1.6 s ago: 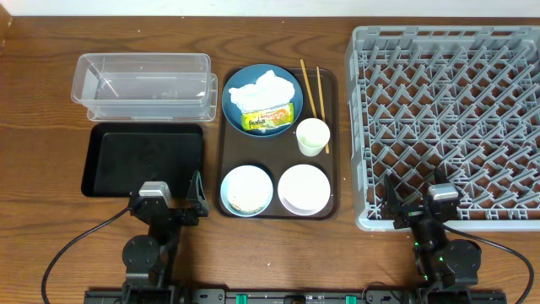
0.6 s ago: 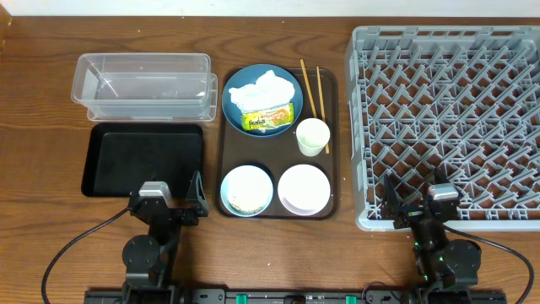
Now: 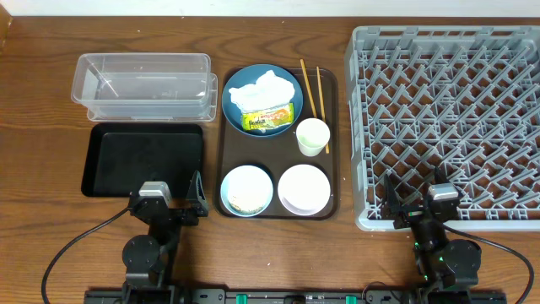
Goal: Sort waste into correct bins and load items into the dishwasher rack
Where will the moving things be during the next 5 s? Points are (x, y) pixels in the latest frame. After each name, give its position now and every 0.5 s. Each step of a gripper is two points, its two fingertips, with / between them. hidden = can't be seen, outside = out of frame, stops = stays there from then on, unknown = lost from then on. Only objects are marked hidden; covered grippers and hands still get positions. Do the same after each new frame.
robot's left gripper: (158, 174)/(198, 173) (158, 174)/(198, 173) (158, 174)/(198, 173) (158, 174)/(198, 173) (158, 174)/(198, 173) (158, 174)/(198, 173) (151, 165)/(193, 166) (136, 145)/(183, 145) (170, 74)/(216, 80) (226, 56)/(261, 73) (257, 80)/(283, 106)
robot's right gripper: (387, 175)/(433, 169) (387, 175)/(433, 169) (387, 175)/(433, 169) (387, 175)/(433, 169) (391, 174)/(437, 169) (394, 172)/(441, 169) (401, 165)/(451, 162) (411, 154)/(470, 145) (404, 124)/(459, 111) (386, 119)/(433, 108) (383, 124)/(429, 115)

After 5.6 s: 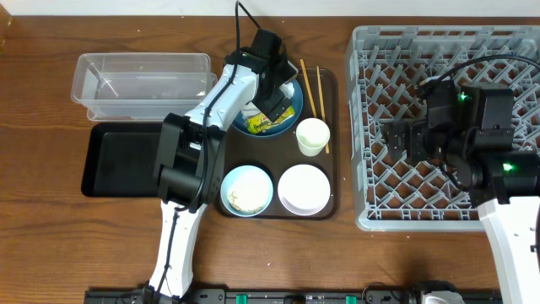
crumpled white napkin: (265, 95) (264, 95) hidden hidden (165, 91) (164, 89) (164, 89) (164, 89) (164, 89) (164, 89) hidden
yellow snack wrapper: (270, 119) (265, 117) (243, 87) (220, 66) (201, 79) (191, 88) hidden (191, 89) stops
white cup: (312, 137) (312, 137) (312, 137) (312, 137) (312, 137) (312, 137) (312, 137) (312, 137) (312, 137) (313, 137) (304, 121)
robot's left gripper: (256, 88)/(280, 112) (270, 100)/(271, 101) (259, 86)/(260, 86) (181, 42)/(182, 43) (156, 69)/(171, 67) (147, 59)/(172, 55) (241, 93)/(262, 95) (290, 122)/(310, 127) (292, 133)/(305, 135) (295, 132)/(305, 134) (300, 133)/(302, 133)

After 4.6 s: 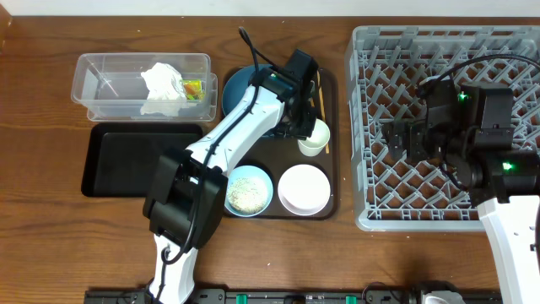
white cup: (313, 137) (301, 117) (290, 97) (289, 86) (295, 81) (300, 83) (302, 85) (315, 83) (377, 83) (386, 124) (396, 164)
robot's left gripper: (296, 132)/(306, 134) (300, 135)/(301, 135) (282, 111)/(283, 111) (273, 84)/(273, 84) (280, 83)/(280, 82) (297, 92)/(297, 92) (286, 86)/(287, 86) (287, 88)/(288, 85) (281, 90)/(285, 87) (236, 109)/(246, 108) (200, 115)/(211, 115)
robot's right gripper: (383, 129)/(427, 120) (384, 129)/(427, 120) (375, 122)/(413, 112) (336, 91)/(351, 68) (312, 103)/(318, 77) (302, 102)/(307, 79) (307, 101)/(313, 79) (318, 91)/(322, 77) (392, 96)/(405, 100) (416, 147)/(441, 151) (391, 159)/(413, 161)

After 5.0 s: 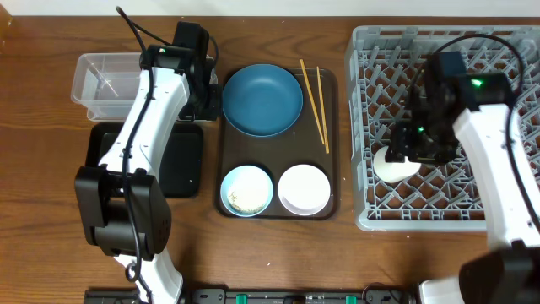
white cup: (396, 164) (388, 168) (381, 173) stops
light blue bowl: (246, 191) (246, 191) (246, 191) (246, 191) (246, 191) (243, 188) (237, 183) (222, 171) (169, 160) (170, 151) (158, 145)
leftover rice: (247, 193) (247, 193) (247, 193) (247, 193) (247, 193) (244, 191) (238, 187) (221, 176) (168, 163) (160, 167) (152, 168)
robot's left gripper: (200, 115)/(211, 115) (198, 115)/(210, 115) (199, 108)/(215, 108) (257, 139)/(274, 141) (260, 170)/(272, 169) (259, 176)/(269, 176) (262, 179)/(263, 179) (246, 164)/(247, 163) (187, 145)/(187, 145) (169, 135)/(169, 135) (136, 124)/(135, 123)
robot's right gripper: (391, 159)/(413, 161) (381, 163)/(411, 165) (379, 141)/(416, 142) (379, 121)/(420, 122) stops

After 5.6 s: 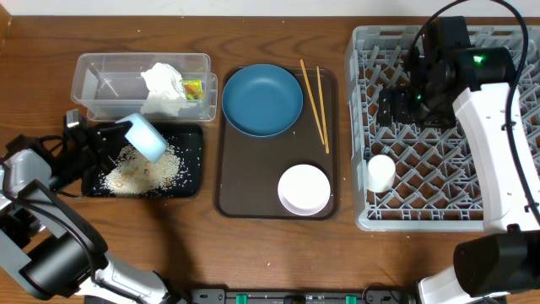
light blue bowl: (143, 138) (172, 144) (200, 151) (229, 157) (235, 168) (238, 171) stops
dark blue plate: (262, 100) (262, 100) (262, 100) (262, 100) (262, 100) (262, 100) (262, 100) (262, 100) (259, 111) (298, 65) (423, 43)
robot's left gripper: (131, 124)/(131, 123) (132, 122)/(131, 121) (146, 120)/(145, 119) (245, 152)/(245, 152) (263, 174)/(264, 174) (257, 171)/(272, 173) (213, 134)/(230, 132) (169, 131)/(187, 126) (167, 131)/(185, 126) stops
robot's right gripper: (379, 119)/(420, 120) (379, 119)/(421, 120) (379, 119)/(421, 120) (379, 119)/(421, 120) (379, 119)/(421, 120) (353, 106)/(392, 105) (296, 97)/(325, 97) (294, 113)/(308, 115) (296, 117)/(296, 117) (355, 64)/(355, 64) (500, 39)/(500, 39)

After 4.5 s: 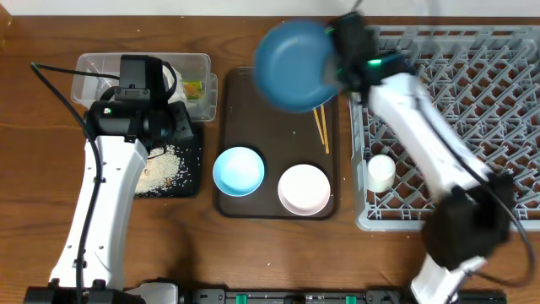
dark blue plate: (298, 65) (423, 43) (461, 54) (473, 56) (486, 58) (491, 58) stops
pale pink bowl: (304, 189) (304, 189) (304, 189) (304, 189) (304, 189) (304, 189) (304, 189) (304, 189) (307, 180) (321, 135) (336, 90)
robot's right gripper: (355, 64)/(355, 64) (500, 39)/(500, 39) (538, 23)/(538, 23) (536, 24)/(536, 24) (515, 46)/(538, 31) (494, 39)/(528, 17) (401, 34)/(448, 10) (311, 141)/(334, 124) (315, 179)/(329, 170) (317, 181)/(317, 181) (338, 109)/(338, 109)

